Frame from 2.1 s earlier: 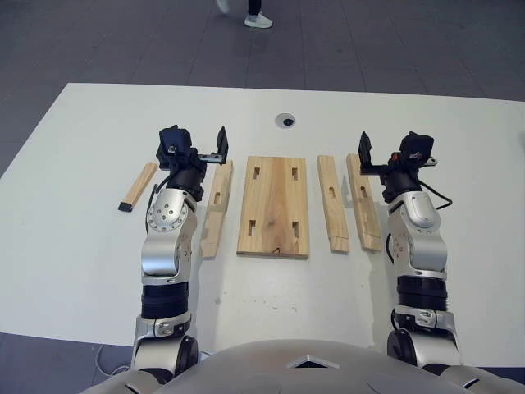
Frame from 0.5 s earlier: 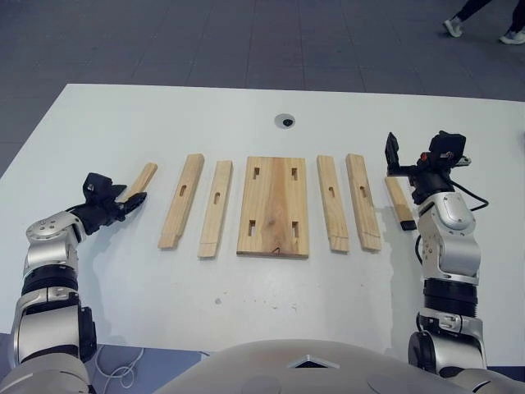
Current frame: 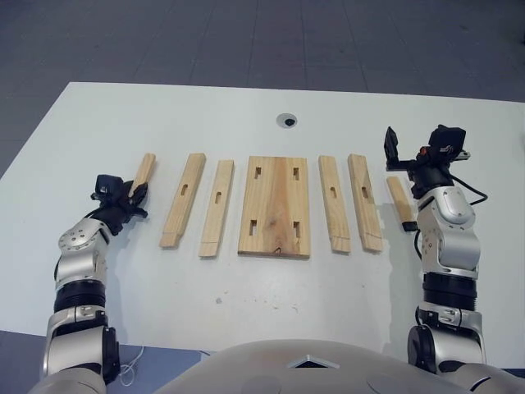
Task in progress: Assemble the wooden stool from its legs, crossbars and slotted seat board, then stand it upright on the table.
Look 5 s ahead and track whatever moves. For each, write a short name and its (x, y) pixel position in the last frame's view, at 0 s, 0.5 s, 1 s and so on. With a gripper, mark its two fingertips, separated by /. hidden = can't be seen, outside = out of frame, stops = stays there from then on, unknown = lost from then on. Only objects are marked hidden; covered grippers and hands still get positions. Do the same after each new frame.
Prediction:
short wooden crossbar with black tip: (141, 177) (269, 97) (294, 149) (273, 123) (275, 115) (294, 119) (313, 116) (337, 121) (356, 160) (358, 168) (363, 165)
slotted wooden stool leg: (333, 203) (333, 203) (333, 203) (333, 203) (333, 203) (333, 203) (333, 203) (333, 203) (333, 203) (338, 202) (350, 200)
slotted wooden stool leg: (363, 202) (363, 202) (363, 202) (363, 202) (363, 202) (363, 202) (363, 202) (363, 202) (363, 202) (367, 202) (374, 202)
left gripper: (133, 181)/(148, 183) (257, 100)/(271, 111) (287, 144)/(299, 155) (263, 124)/(276, 133) (263, 118)/(277, 128) (279, 121)/(293, 134) (288, 128)/(303, 142) (233, 128)/(262, 139) (172, 115)/(219, 117) (178, 120)/(226, 123) (187, 124)/(235, 130)
right gripper: (389, 126)/(440, 125) (327, 71)/(332, 89) (290, 87)/(300, 108) (305, 93)/(314, 111) (310, 97)/(317, 112) (307, 99)/(313, 112) (310, 94)/(315, 105) (335, 99)/(342, 109) (352, 144)/(362, 149) (355, 154)/(365, 156) (358, 153)/(371, 154)

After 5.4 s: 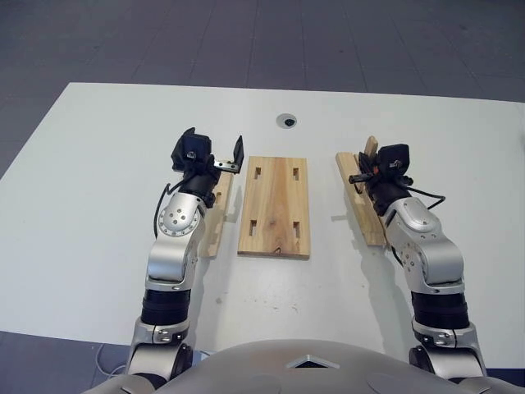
short wooden crossbar with black tip: (367, 163) (386, 167) (404, 171) (398, 170) (399, 170) (406, 175) (406, 172) (407, 181) (398, 175) stops
slotted wooden stool leg: (360, 199) (373, 200) (386, 201) stops
slotted wooden stool leg: (381, 202) (393, 202) (405, 202) stops
left gripper: (194, 127)/(241, 135) (193, 130)/(240, 138) (193, 133)/(240, 140) (193, 134)/(239, 142) (194, 135)/(240, 144) (195, 135)/(241, 143) (198, 135)/(244, 143) (198, 136)/(244, 144) (201, 137)/(246, 145) stops
right gripper: (360, 152)/(375, 153) (381, 155)/(395, 158) (401, 158)/(416, 163) (392, 135)/(423, 141) (411, 33)/(464, 36) (399, 103)/(453, 103) (412, 26)/(462, 36) (373, 126)/(415, 126) (394, 75)/(431, 84) (366, 112)/(409, 105) (383, 83)/(424, 87)

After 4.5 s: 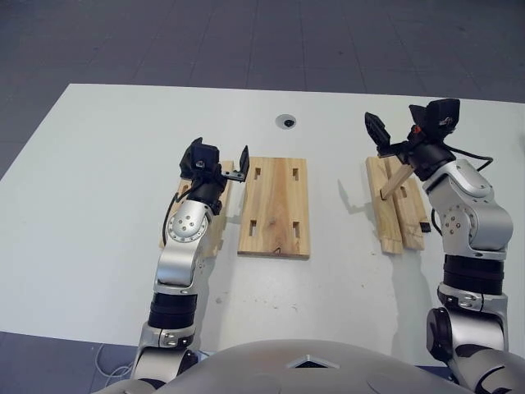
short wooden crossbar with black tip: (400, 177) (398, 177) (401, 178) (403, 183) (401, 181) (399, 181) (400, 180) (404, 180) (403, 180) (395, 185) (393, 185)
slotted wooden stool leg: (405, 202) (405, 202) (405, 202) (405, 202) (405, 202) (405, 202) (406, 199) (406, 188) stops
short wooden crossbar with black tip: (418, 204) (418, 204) (418, 204) (418, 204) (418, 204) (418, 204) (420, 204) (428, 202) (432, 201) stops
left gripper: (202, 137)/(247, 145) (203, 138)/(249, 146) (203, 138)/(249, 146) (202, 140)/(247, 148) (198, 151)/(242, 158) (198, 155)/(242, 161) (200, 156)/(244, 163) stops
right gripper: (366, 112)/(409, 105) (383, 83)/(424, 87) (372, 89)/(415, 91) (377, 98)/(417, 100) (399, 150)/(441, 148) (368, 222)/(405, 212) (366, 230)/(401, 212) (372, 222)/(406, 201) (368, 208)/(403, 195) (367, 216)/(400, 206) (370, 222)/(395, 215)

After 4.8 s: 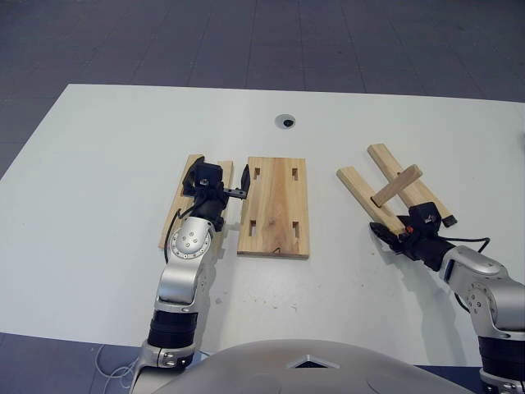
short wooden crossbar with black tip: (396, 185) (389, 185) (393, 133) (363, 120) (351, 137) (323, 127) (283, 100) (246, 134) (238, 157) (229, 173) (215, 167)
slotted wooden stool leg: (216, 209) (216, 209) (216, 209) (216, 209) (216, 209) (216, 209) (216, 209) (216, 209) (208, 206) (200, 203) (199, 203)
wooden seat board with four slots: (275, 206) (275, 206) (275, 206) (275, 206) (275, 206) (275, 206) (275, 206) (274, 206) (264, 206) (256, 205) (256, 205)
slotted wooden stool leg: (377, 206) (375, 207) (363, 145) (311, 121) (305, 140) (279, 134) (239, 111) (200, 119) (197, 141) (191, 158) (175, 153)
left gripper: (204, 157)/(248, 164) (203, 156)/(247, 163) (244, 98)/(249, 91) (292, 108)/(303, 89) (292, 110)/(301, 97) (262, 101)/(270, 90) (213, 85)/(219, 73) (184, 92)/(190, 80) (183, 114)/(190, 104) (179, 131)/(185, 123) (162, 128)/(168, 120)
right gripper: (369, 223)/(396, 216) (372, 220)/(394, 214) (358, 170)/(382, 161) (318, 163)/(342, 145) (313, 175)/(335, 157) (311, 188)/(332, 167) (312, 200)/(332, 176) (307, 243)/(336, 215) (302, 236)/(335, 212) stops

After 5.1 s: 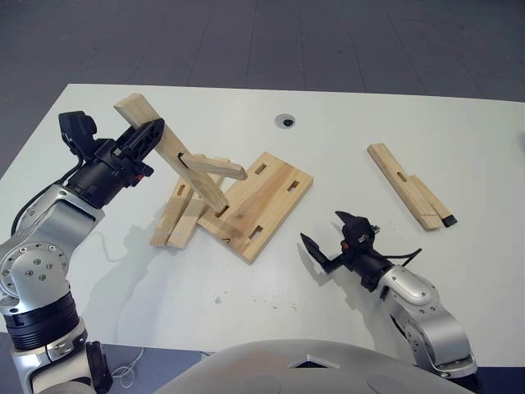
short wooden crossbar with black tip: (212, 166) (212, 167) (213, 171) (215, 176) (223, 187) (233, 199) (232, 193) (230, 187) (228, 182) stops
wooden seat board with four slots: (256, 205) (256, 205) (256, 205) (256, 205) (257, 205) (257, 205) (256, 200) (256, 195) (257, 192) stops
slotted wooden stool leg: (172, 153) (172, 153) (174, 155) (176, 158) (183, 165) (193, 171) (192, 166) (191, 159) (190, 153) stops
left gripper: (158, 127)/(164, 120) (157, 127)/(163, 120) (160, 130)/(166, 122) (163, 134)/(170, 127) (170, 140)/(180, 137) (175, 145)/(197, 150) (166, 139)/(208, 147) (146, 81)/(201, 87) (123, 0)/(180, 0) outside (52, 55)/(100, 43)
right gripper: (300, 233)/(335, 212) (302, 231)/(336, 209) (302, 230)/(336, 209) (302, 229)/(336, 209) (302, 228)/(337, 207) (303, 226)/(337, 205) (302, 225)/(337, 205) (300, 224)/(335, 203) (297, 223)/(331, 202) stops

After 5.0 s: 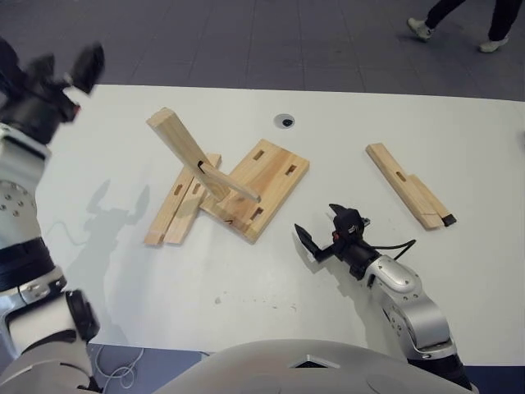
slotted wooden stool leg: (173, 199) (173, 199) (173, 199) (171, 196) (169, 195) (176, 194) (239, 103) (302, 12) (329, 35) (341, 52) (344, 69)
left gripper: (52, 55)/(100, 43) (139, 176)/(176, 190) (140, 185)/(176, 204) (144, 195)/(177, 213) (153, 204)/(175, 220) (157, 205)/(173, 216) (205, 119)/(226, 143) (254, 32)/(278, 71) (269, 53)/(287, 93) (275, 68)/(290, 107) outside
right gripper: (294, 224)/(329, 204) (295, 225)/(330, 205) (295, 226)/(330, 206) (294, 226)/(330, 206) (294, 225)/(330, 206) (294, 224)/(330, 206) (348, 112)/(362, 103) (402, 0)/(394, 0) (399, 0)/(392, 0) (394, 0)/(389, 2) (388, 7)/(385, 19)

